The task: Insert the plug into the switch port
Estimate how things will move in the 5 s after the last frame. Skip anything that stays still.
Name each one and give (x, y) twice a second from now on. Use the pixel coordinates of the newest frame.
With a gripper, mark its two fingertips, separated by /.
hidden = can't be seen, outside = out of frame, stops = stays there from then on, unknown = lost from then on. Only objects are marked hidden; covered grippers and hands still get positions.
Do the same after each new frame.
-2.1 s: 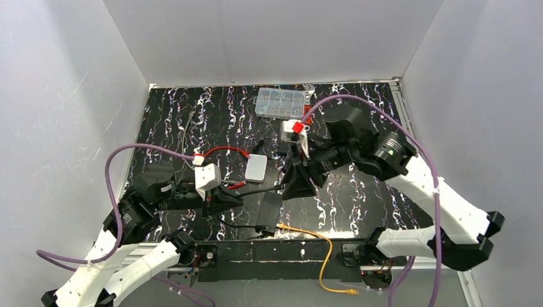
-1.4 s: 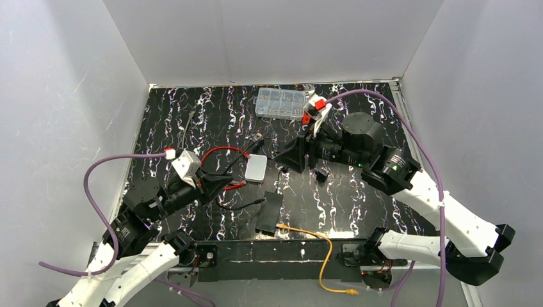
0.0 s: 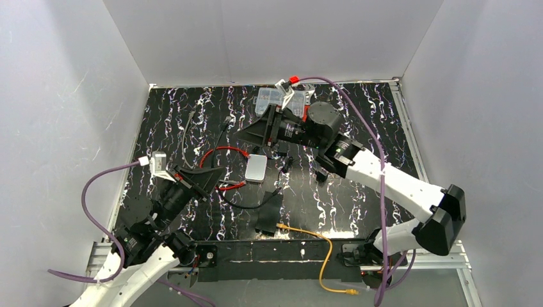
black network cable: (216, 180) (223, 179) (227, 176) (248, 177) (287, 181) (309, 182) (301, 186) (290, 189) (281, 195) stops
left gripper: (226, 168)/(226, 170) (230, 166)/(230, 169) (235, 167)/(235, 169) (228, 166)/(235, 174) (228, 168)/(238, 179) (247, 180)/(250, 185) (253, 190)/(256, 195) (255, 189)/(258, 195) (254, 183)/(257, 190) stops
right gripper: (237, 133)/(242, 140) (226, 134)/(231, 139) (221, 136)/(224, 139) (238, 145)/(239, 148) (264, 163)/(266, 167) (278, 181)/(280, 184) (269, 189)/(272, 192) (261, 189)/(263, 192) (257, 195)/(260, 198) (257, 195)/(260, 200) (262, 196)/(266, 204)

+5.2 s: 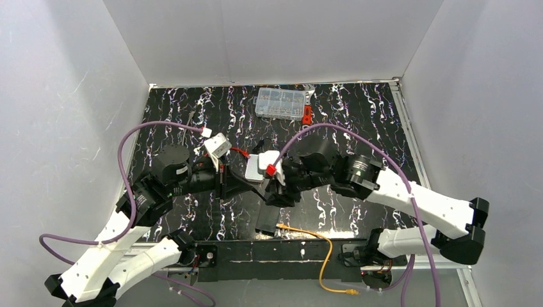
black network cable: (281, 196) (283, 203) (285, 211) (287, 215) (287, 213) (286, 212) (287, 212) (306, 207) (344, 205) (355, 221) (355, 219)
left gripper: (252, 187)/(253, 189) (251, 193)/(251, 196) (249, 199)/(250, 202) (249, 202)/(249, 205) (250, 200)/(250, 204) (251, 199)/(251, 203) (248, 187)/(251, 205) (238, 172)/(251, 197) (239, 176)/(249, 182) (237, 165)/(251, 185) (246, 166)/(256, 193)
right gripper: (265, 197)/(269, 205) (260, 196)/(264, 207) (255, 195)/(259, 208) (252, 195)/(256, 209) (251, 198)/(254, 208) (250, 201)/(252, 207) (251, 203)/(252, 206) (261, 199)/(261, 202) (278, 195)/(279, 198) (294, 207)/(295, 210) (293, 208)/(294, 211)

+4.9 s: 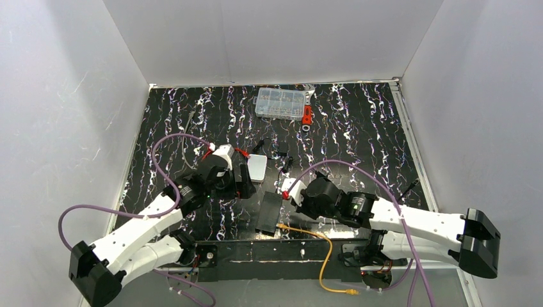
black network cable: (356, 219) (350, 221) (351, 223) (351, 224) (350, 225) (347, 225) (344, 225) (343, 224) (342, 223) stops
left gripper: (244, 165)/(255, 191) (250, 172)/(260, 200) (254, 172)/(262, 201) (257, 173)/(264, 203) (259, 175)/(265, 205) (258, 178)/(262, 208) (257, 181)/(261, 211) (256, 180)/(260, 211) stops
right gripper: (294, 209)/(296, 212) (285, 205)/(287, 209) (283, 206)/(284, 209) (279, 209)/(281, 213) (277, 212)/(278, 215) stops

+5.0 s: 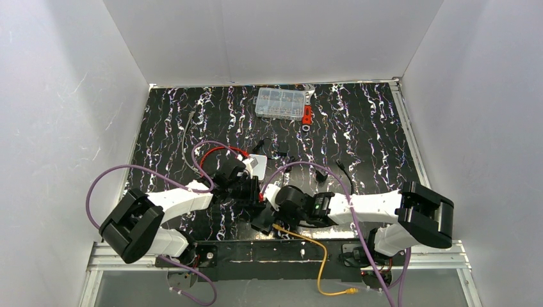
black network cable: (341, 220) (341, 217) (344, 217) (348, 217) (350, 208) (351, 203) (351, 208) stops
black network switch: (268, 213) (270, 212) (273, 204) (277, 196) (288, 175) (293, 166) (287, 179) stops
yellow network cable: (323, 257) (324, 256) (325, 254) (326, 252) (324, 237) (320, 228) (319, 236) (317, 239) stops
left gripper: (256, 176)/(260, 208) (258, 176)/(261, 207) (256, 172)/(261, 202) (254, 168)/(261, 197) (250, 166)/(260, 195) (248, 167)/(258, 196) (248, 168)/(257, 196) (247, 167)/(255, 195) (242, 164)/(248, 193) (237, 144)/(243, 171) (207, 133)/(219, 148)
right gripper: (276, 215)/(277, 218) (278, 213)/(280, 216) (284, 207)/(286, 210) (290, 201)/(292, 205) (301, 181)/(301, 185) (305, 172)/(304, 176) (299, 181)/(299, 186) (292, 170)/(299, 181) (284, 151)/(293, 169) (280, 153)/(293, 169) (281, 165)/(296, 179)

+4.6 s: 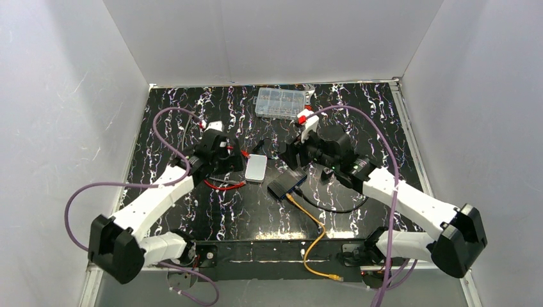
grey network cable: (190, 164) (190, 164) (190, 164) (190, 164) (190, 164) (191, 163) (193, 162) (179, 144) (189, 132) (205, 130) (220, 137)
left gripper: (237, 141)/(243, 168) (202, 132)/(215, 145) (184, 130)/(204, 133) (181, 129)/(202, 129) (181, 129)/(197, 129) (183, 131)/(192, 131) (182, 133)/(186, 133) (166, 111)/(171, 111) (193, 111)/(197, 111) (219, 128)/(223, 128) (235, 145)/(238, 145)
right gripper: (279, 153)/(293, 170) (281, 167)/(296, 181) (281, 175)/(297, 187) (279, 178)/(296, 190) (279, 179)/(295, 190) (279, 179)/(295, 190) (280, 179)/(296, 190) (286, 178)/(303, 191) (293, 177)/(311, 193) (305, 167)/(309, 183) (316, 158)/(306, 174)

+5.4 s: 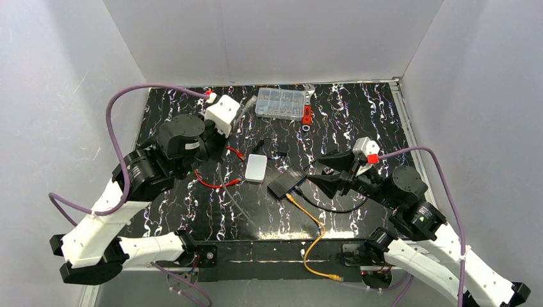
grey network cable: (223, 165) (242, 196) (254, 203) (258, 193) (254, 185) (253, 184) (260, 187) (279, 197) (295, 200) (300, 187) (311, 205)
left gripper: (223, 154)/(227, 154) (249, 165)/(252, 168) (261, 170)/(263, 174) (261, 162)/(262, 165) (254, 155)/(256, 159) (253, 154)/(255, 157) (255, 151)/(261, 162) (251, 153)/(266, 175) (240, 160)/(257, 186) (233, 162)/(251, 190) (240, 170)/(253, 202)
right gripper: (316, 159)/(307, 177) (306, 161)/(301, 182) (296, 157)/(292, 176) (275, 146)/(271, 157) (258, 141)/(257, 147) (252, 141)/(253, 145) (255, 143)/(256, 146) (268, 157)/(269, 159) (278, 165)/(279, 168) (281, 148)/(282, 152) (292, 177)/(293, 181)

